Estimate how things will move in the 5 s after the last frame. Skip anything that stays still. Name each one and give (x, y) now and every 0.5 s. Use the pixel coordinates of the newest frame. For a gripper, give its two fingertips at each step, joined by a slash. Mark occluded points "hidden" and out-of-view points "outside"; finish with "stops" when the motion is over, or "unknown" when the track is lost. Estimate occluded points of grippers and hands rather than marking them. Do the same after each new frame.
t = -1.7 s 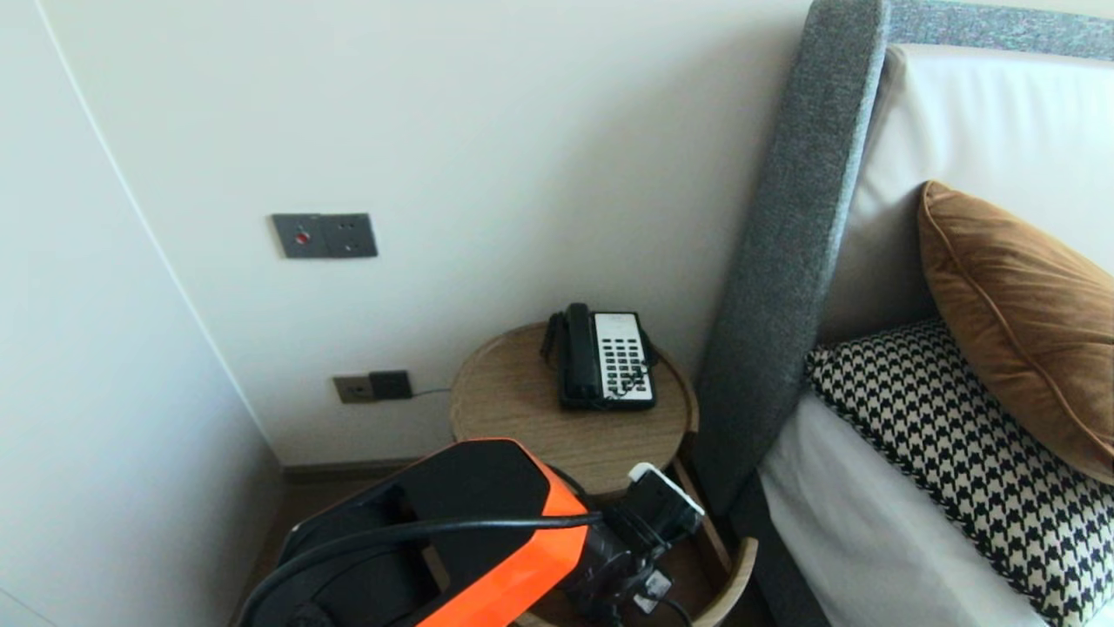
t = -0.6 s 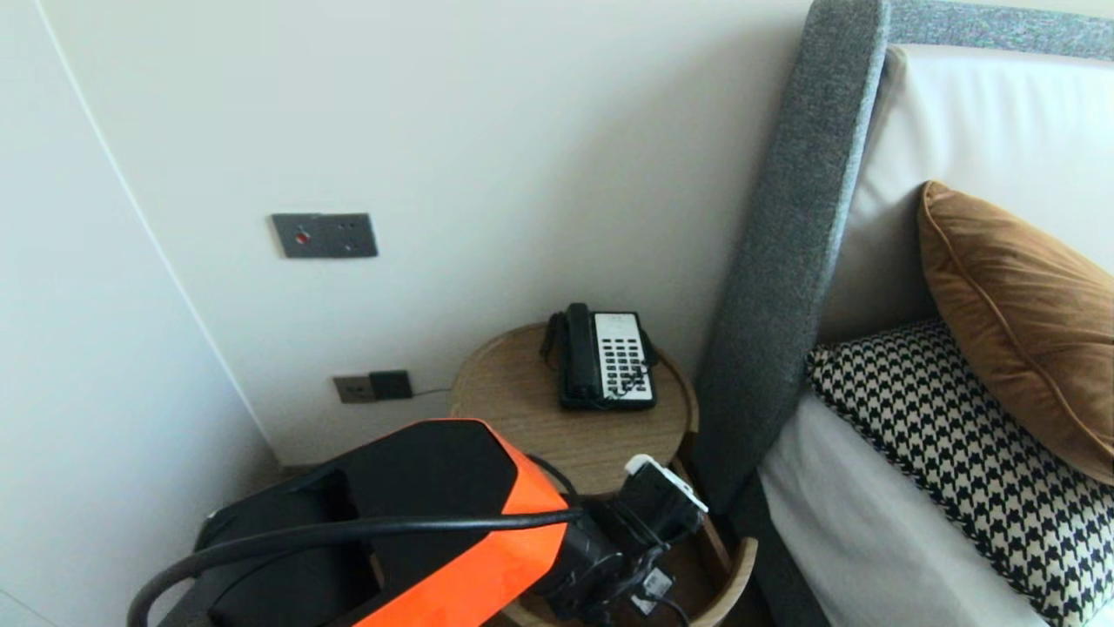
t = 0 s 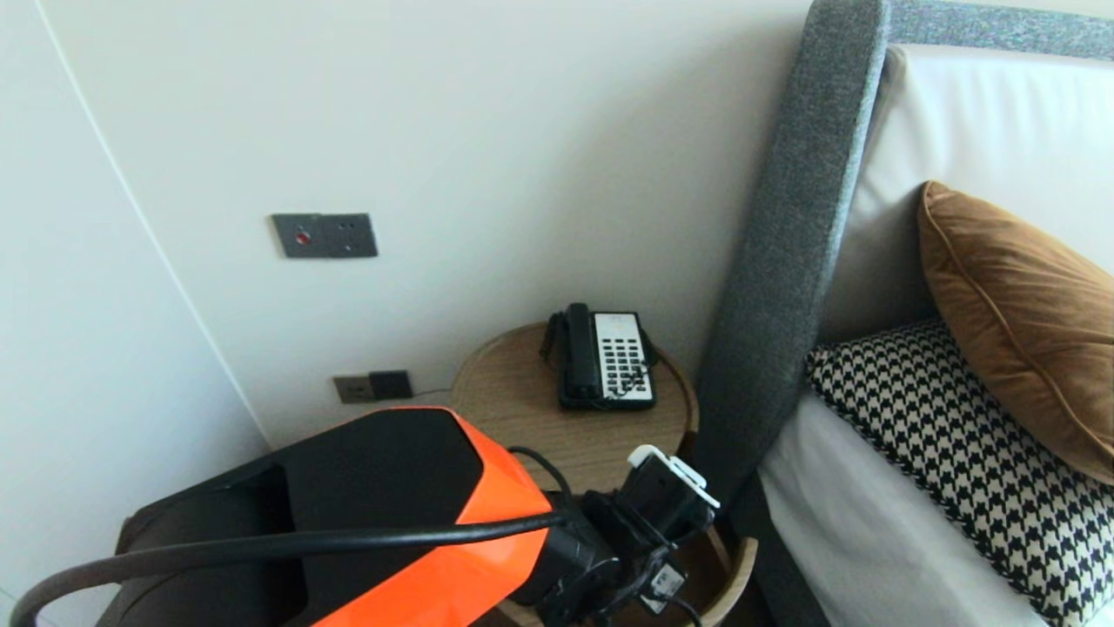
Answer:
black remote control: hidden hidden (547, 486) (505, 453) (476, 420) (496, 415) (513, 415) stops
robot's left gripper: (629, 528)/(662, 559) (634, 502)/(670, 530) (581, 447)/(619, 463) (496, 420)/(533, 424) (464, 406)/(498, 406) (483, 407)/(515, 407) (501, 404)/(531, 403) (509, 414)/(539, 412) (509, 416)/(538, 416) (506, 408)/(552, 406) (484, 367)/(548, 363)

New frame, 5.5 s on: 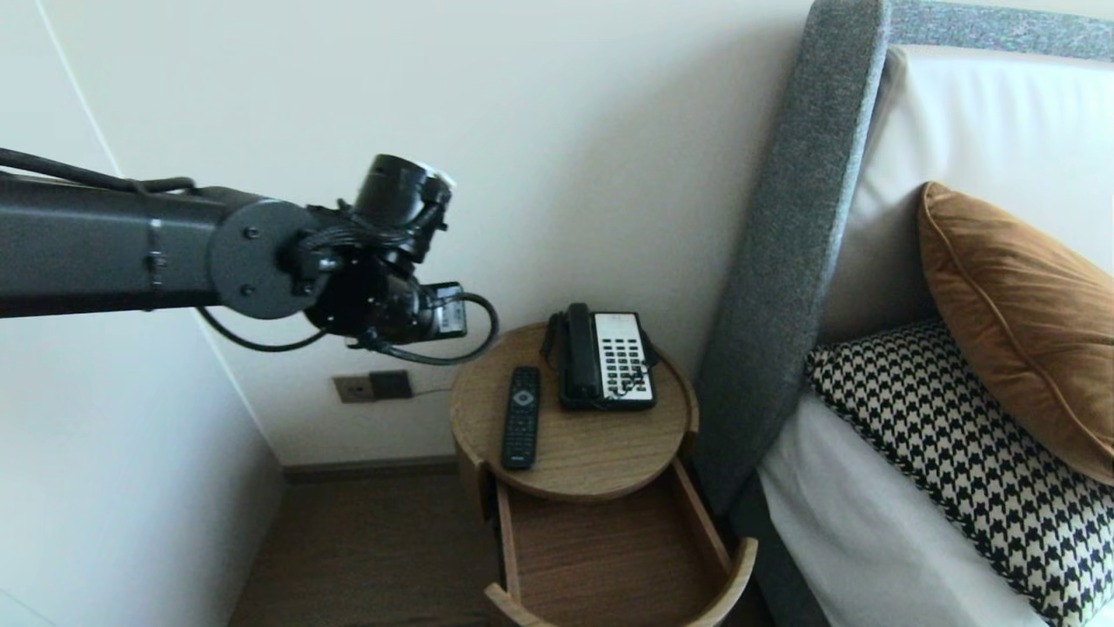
robot's left gripper: (416, 327)/(451, 323) (286, 316)/(288, 315) (59, 416)/(62, 415) (5, 606)/(7, 606) outside outside outside outside stops

